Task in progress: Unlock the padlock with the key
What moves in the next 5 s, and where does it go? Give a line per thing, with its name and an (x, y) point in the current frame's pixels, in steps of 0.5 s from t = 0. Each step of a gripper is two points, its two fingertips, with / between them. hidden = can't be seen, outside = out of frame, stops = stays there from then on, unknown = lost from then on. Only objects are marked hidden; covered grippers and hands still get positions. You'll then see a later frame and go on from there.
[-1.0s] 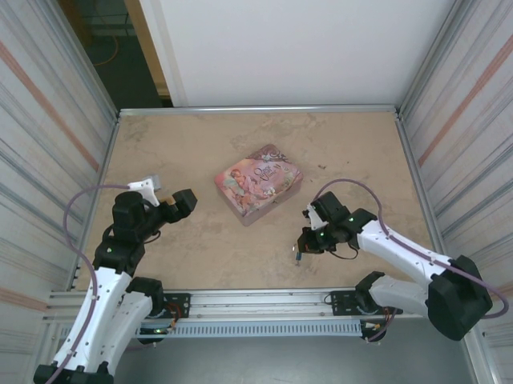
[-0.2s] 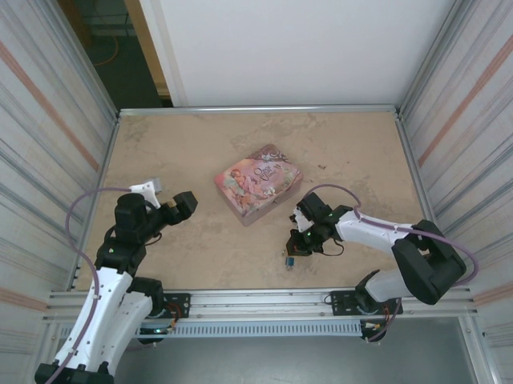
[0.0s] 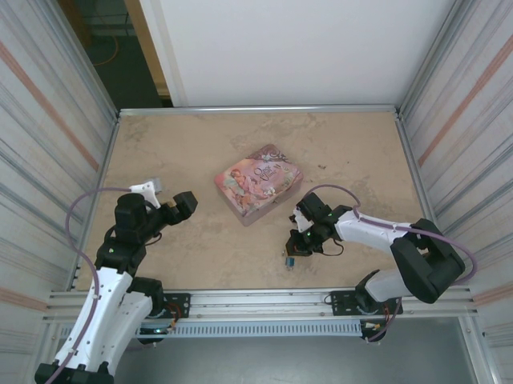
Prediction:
robot's left gripper: (173, 203)/(194, 196) (173, 203)/(195, 196) (172, 204)/(193, 196) (162, 200)/(187, 194) (137, 196)/(168, 189) (127, 197)/(157, 187) (134, 197)/(164, 190) (139, 194)/(169, 189) (150, 188)/(179, 187) (156, 179)/(183, 182) (155, 183)/(182, 184)
robot's right gripper: (287, 254)/(288, 254) (284, 249)/(293, 249) (288, 234)/(303, 233) (305, 202)/(329, 202) (330, 182)/(358, 182) (339, 189)/(367, 191) (341, 186)/(367, 189) (341, 181)/(367, 182) (341, 174)/(366, 176) stops

